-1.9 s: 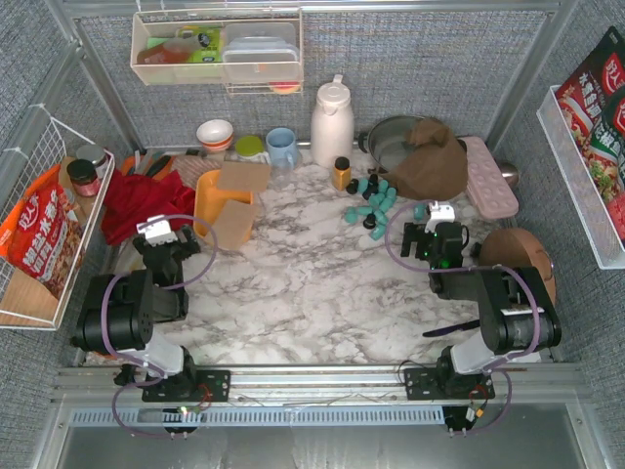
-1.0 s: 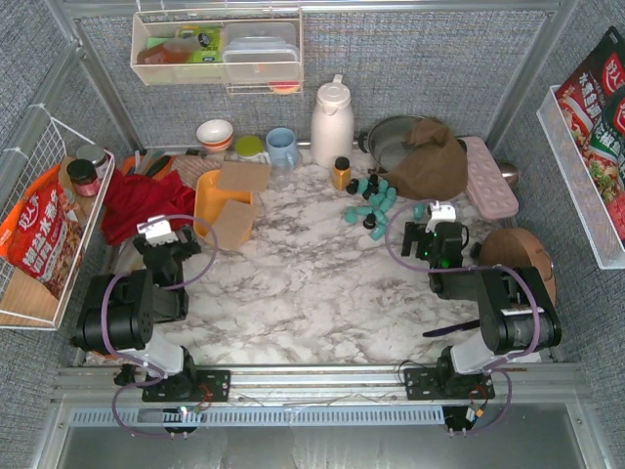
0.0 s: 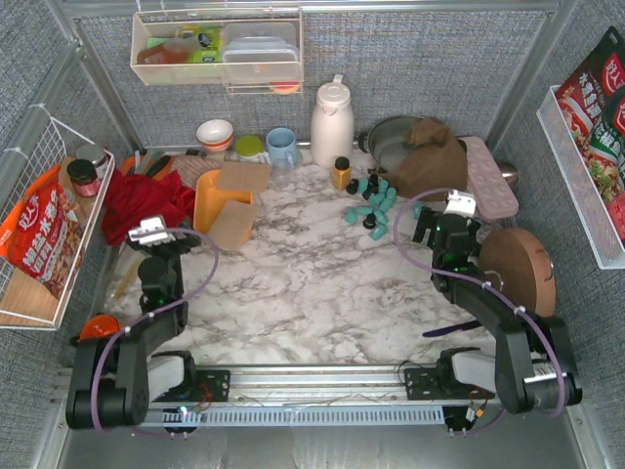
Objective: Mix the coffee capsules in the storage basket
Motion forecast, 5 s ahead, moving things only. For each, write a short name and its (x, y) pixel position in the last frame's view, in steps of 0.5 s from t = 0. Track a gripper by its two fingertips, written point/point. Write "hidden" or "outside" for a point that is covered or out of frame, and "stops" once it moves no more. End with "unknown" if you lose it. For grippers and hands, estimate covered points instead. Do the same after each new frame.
brown cardboard piece: (232, 225) (232, 225) (232, 225) (232, 225) (232, 225) (232, 225) (232, 225) (232, 225) (236, 220) (232, 214) (261, 199)
robot's left gripper: (153, 225)/(187, 216) (138, 223)/(163, 201) (160, 228)/(183, 205) (184, 235)/(208, 217) (199, 242)/(221, 231) (206, 244)/(228, 231) (211, 257)/(230, 241) (213, 245)/(228, 229) (221, 238)/(231, 226) (220, 228)/(220, 228) (240, 204)/(240, 204)
robot's right gripper: (426, 222)/(459, 229) (427, 211)/(461, 220) (405, 212)/(440, 216) (377, 220)/(409, 215) (373, 225)/(405, 218) (372, 226)/(404, 219) stops

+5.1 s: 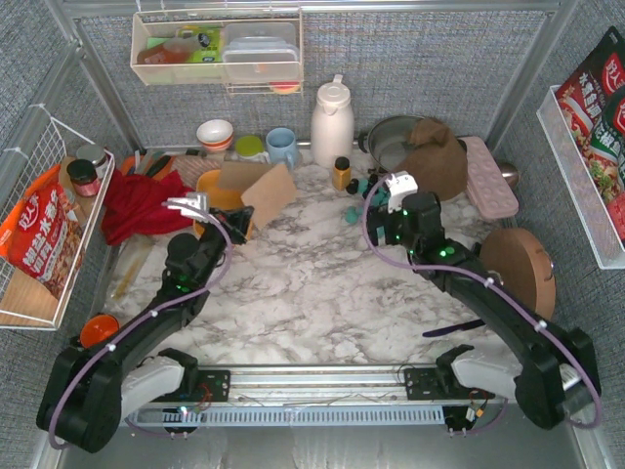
brown cardboard piece: (269, 195) (309, 234) (326, 255) (328, 250) (400, 181) (446, 211) (456, 225) (456, 228) (461, 233) stops
robot's left gripper: (251, 207)/(251, 207) (291, 240)/(291, 240) (307, 260)/(307, 260) (296, 238)/(313, 268) (218, 221)/(254, 225) (217, 228)/(253, 230) (215, 228)/(251, 230) (216, 223)/(252, 223) (199, 206)/(233, 196) (193, 209)/(221, 194) (201, 192)/(215, 171)
robot's right gripper: (367, 225)/(399, 214) (349, 236)/(364, 214) (328, 258)/(329, 246) (335, 252)/(335, 252) (440, 185)/(440, 185) (467, 200)/(467, 200) (454, 211)/(474, 221) (453, 192)/(484, 200) (379, 220)/(408, 213) (373, 236)/(401, 225) (369, 235)/(397, 222)

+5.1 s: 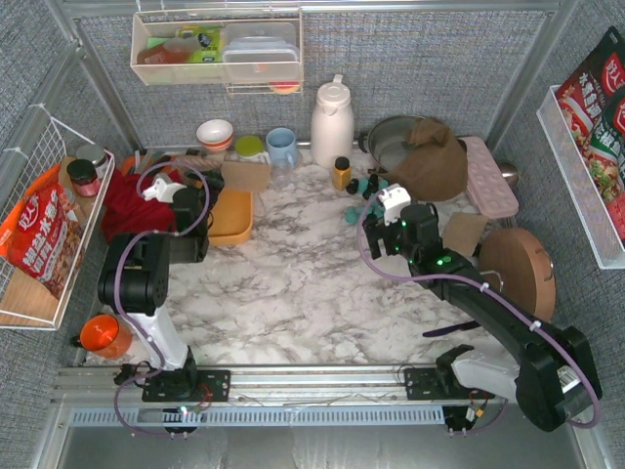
brown cardboard piece: (243, 176) (238, 172) (236, 171) (239, 168) (255, 153) (294, 183) (315, 237) (334, 264) (338, 271) (335, 265) (388, 239)
robot's left gripper: (205, 191)/(216, 169) (219, 193)/(224, 170) (226, 187)/(228, 173) (230, 171)/(230, 171) (246, 153)/(246, 153) (287, 185)/(287, 185) (307, 240)/(307, 240) (321, 269)/(321, 269) (325, 275)/(325, 275) (304, 244)/(324, 278) (239, 230)/(275, 239)
robot's right gripper: (368, 236)/(396, 223) (365, 238)/(393, 223) (361, 241)/(387, 225) (358, 242)/(384, 224) (361, 238)/(388, 220) (360, 242)/(386, 221) (350, 265)/(364, 236) (350, 276)/(355, 249) (342, 279)/(343, 262) (344, 260)/(344, 260) (426, 205)/(426, 205)

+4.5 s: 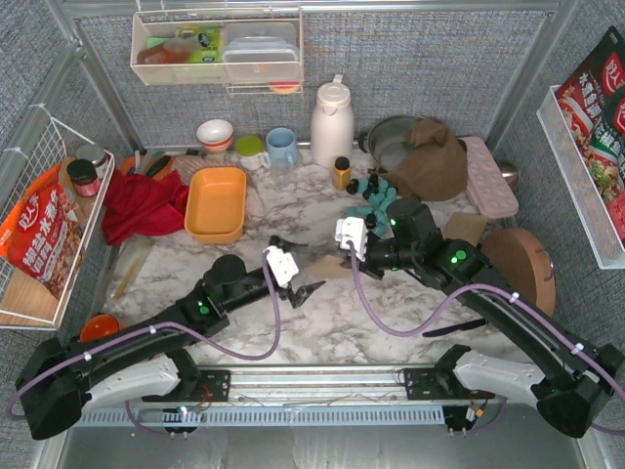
brown cardboard piece: (330, 267) (384, 241) (437, 215) (456, 198) (461, 218) (459, 223) stops
robot's left gripper: (308, 247)/(326, 280) (242, 229)/(279, 239) (229, 231)/(266, 236) (226, 235)/(263, 240) (225, 235)/(262, 240) (219, 235)/(257, 236) (208, 230)/(245, 224) (211, 214)/(245, 205) (215, 206)/(239, 198) (230, 197)/(246, 194) (239, 207)/(248, 207)
robot's right gripper: (342, 262)/(342, 262) (417, 208)/(417, 208) (479, 192)/(479, 192) (467, 190)/(468, 190) (470, 192)/(489, 202) (463, 170)/(501, 175) (474, 175)/(513, 189) (399, 227)/(435, 227) (369, 255)/(402, 246) (362, 259)/(394, 248) (360, 261)/(391, 250)

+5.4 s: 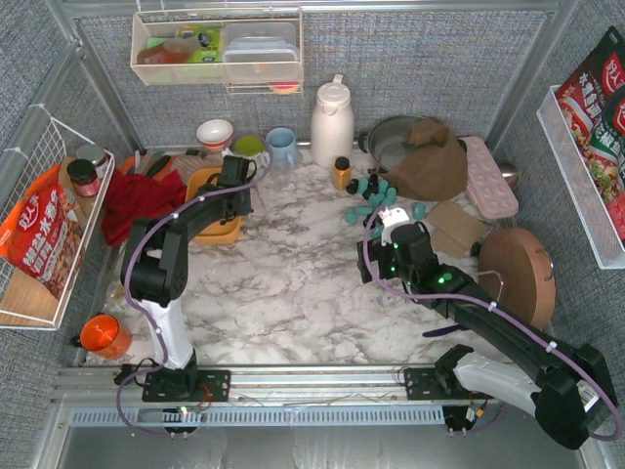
orange storage basket: (214, 205) (229, 207) (266, 247) (266, 257) (266, 267) (259, 269) stops
robot's left gripper: (241, 210)/(243, 210) (259, 210)/(259, 210) (297, 249)/(297, 249) (299, 270)/(299, 270) (296, 271)/(297, 271) (284, 274)/(298, 274) (280, 240)/(306, 240) (233, 238)/(268, 236) (239, 235)/(273, 237) stops
robot's right gripper: (359, 262)/(390, 251) (359, 261)/(390, 250) (366, 256)/(398, 246) (368, 256)/(401, 247) (367, 258)/(400, 249) (367, 259)/(399, 250) (370, 253)/(403, 249) (368, 237)/(395, 242) (366, 232)/(386, 239) (371, 227)/(388, 234) (373, 230)/(385, 234)

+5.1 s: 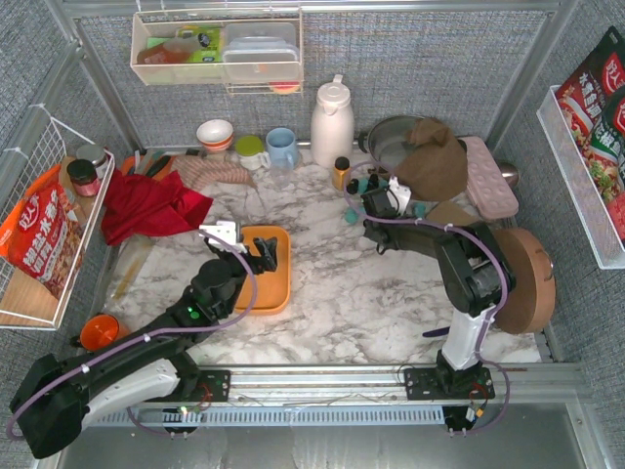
teal coffee capsule: hidden hidden hidden (342, 246) (332, 252) (328, 253) (326, 253) (320, 249) (311, 243) hidden hidden
robot's left gripper: (243, 235)/(275, 237) (241, 234)/(273, 234) (251, 226)/(283, 228) (281, 226)/(309, 234) (303, 241)/(326, 252) (318, 249)/(334, 258) (322, 250)/(333, 256) (320, 247)/(329, 252) (282, 235)/(295, 236) (268, 232)/(281, 231) (271, 241)/(284, 240)
robot's right gripper: (374, 231)/(384, 234) (378, 235)/(386, 237) (357, 235)/(365, 233) (337, 252)/(342, 244) (327, 258)/(330, 249) (323, 258)/(326, 248) (321, 259)/(324, 249) (317, 261)/(323, 240) (321, 262)/(336, 226) (346, 232)/(375, 211) (372, 222)/(403, 221)

